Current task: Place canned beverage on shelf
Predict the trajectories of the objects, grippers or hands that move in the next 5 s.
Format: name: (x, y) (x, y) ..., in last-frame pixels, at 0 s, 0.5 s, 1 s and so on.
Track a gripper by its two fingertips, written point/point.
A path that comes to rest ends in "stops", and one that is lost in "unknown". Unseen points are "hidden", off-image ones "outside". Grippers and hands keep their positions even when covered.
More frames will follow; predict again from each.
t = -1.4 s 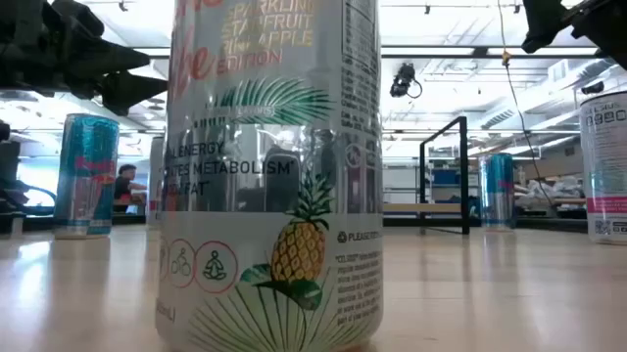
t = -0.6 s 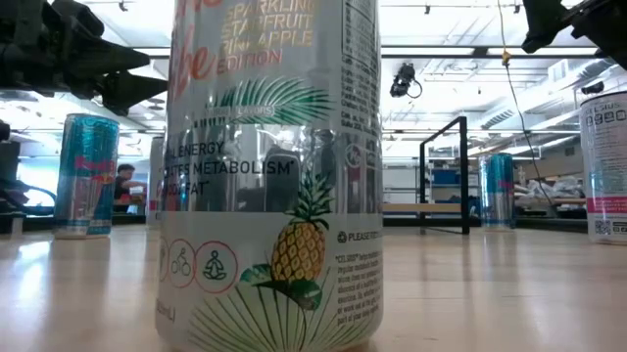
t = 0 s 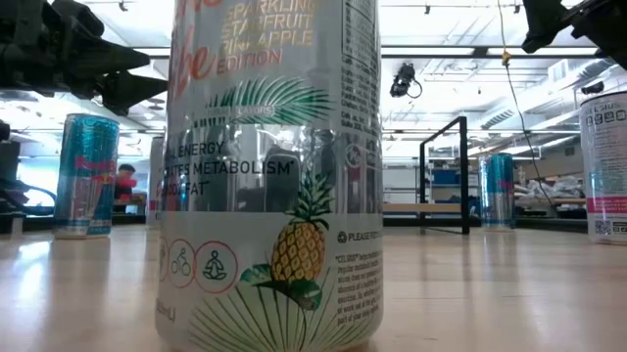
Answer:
robot's left gripper: (168, 85)/(148, 60) (168, 85)/(148, 60) (168, 85)/(148, 60) (168, 84)/(148, 60) (168, 85)/(148, 60) (168, 84)/(148, 60) (169, 83)/(148, 59) (168, 84)/(148, 62) (170, 80)/(152, 53) (162, 31)/(147, 3) (184, 21)/outside
robot's right gripper: outside outside outside outside outside outside outside outside outside/(485, 19) outside/(480, 20) (460, 31)/(474, 44)

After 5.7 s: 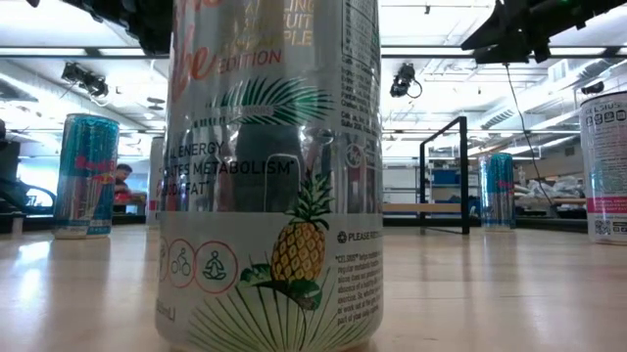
blue Red Bull can: (498, 192) (498, 192) (498, 192) (500, 192) (500, 192) (501, 192) (501, 192) (495, 181) (471, 128) (435, 80) (408, 107)
robot's right gripper: (460, 49)/(475, 61) (470, 96)/(493, 104) (469, 135)/(498, 140) (473, 156)/(503, 155) (470, 144)/(499, 147) (484, 159)/(513, 158) (487, 169)/(511, 166) (481, 161)/(502, 160) (459, 95)/(477, 96) (428, 58)/(445, 60) (394, 86)/(411, 89)

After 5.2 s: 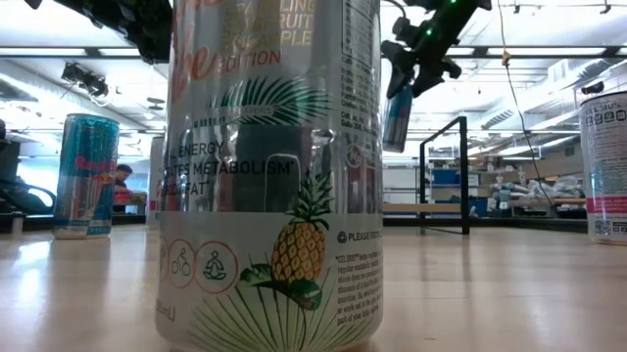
blue Red Bull can: (397, 118) (399, 136) (399, 150) (399, 162) (403, 165) (402, 167) (400, 169) (394, 168) stops
robot's right gripper: (389, 95)/(406, 97) (390, 113)/(410, 116) (387, 133)/(408, 134) (388, 140)/(409, 141) (391, 144)/(412, 144) (388, 144)/(411, 143) (386, 142)/(409, 142) (382, 143)/(403, 143) (383, 141)/(404, 142) (380, 122)/(398, 124) (381, 125)/(392, 128)

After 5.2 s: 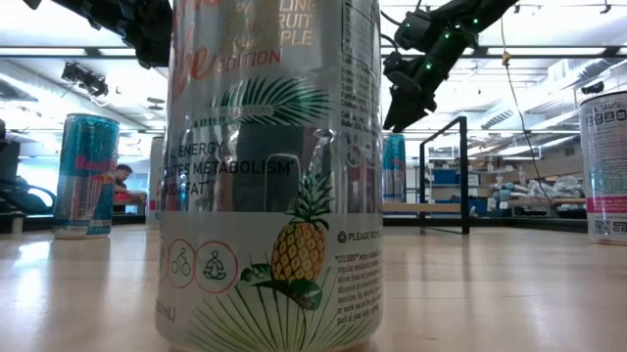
robot's right gripper: (385, 126)/(394, 130) (385, 125)/(393, 131) (384, 129)/(393, 133) (385, 129)/(394, 134) (384, 141)/(394, 145) (384, 142)/(394, 145) (385, 142)/(399, 143) (390, 139)/(407, 140) stops

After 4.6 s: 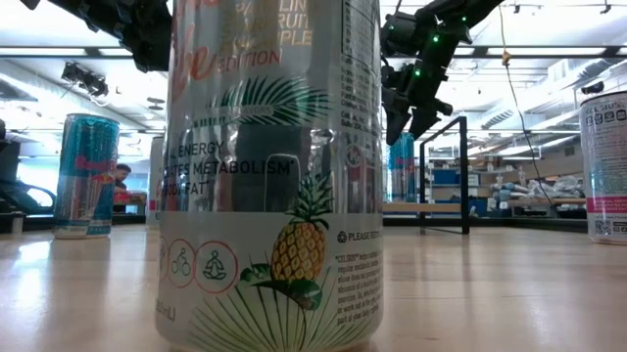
robot's right gripper: (388, 142)/(407, 142) (386, 136)/(407, 137) (384, 111)/(404, 117) (380, 95)/(398, 108) (373, 87)/(391, 102) (351, 54)/(365, 74) (344, 35)/(361, 53) (340, 27)/(358, 50) (322, 42)/(337, 71) (306, 56)/(296, 93) (312, 73)/(295, 101)

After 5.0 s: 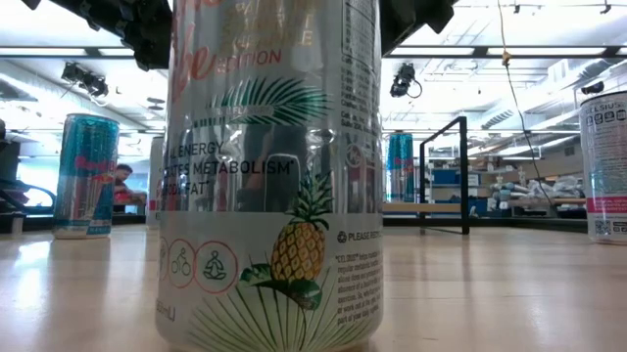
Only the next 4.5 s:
robot's right gripper: (312, 73)/(295, 101) (315, 103)/(293, 126) (313, 124)/(291, 143) (306, 136)/(287, 153) (298, 142)/(293, 159) (300, 81)/(306, 97) (332, 90)/(343, 99) (344, 116)/(358, 124) (349, 134)/(363, 141) (345, 132)/(358, 140)

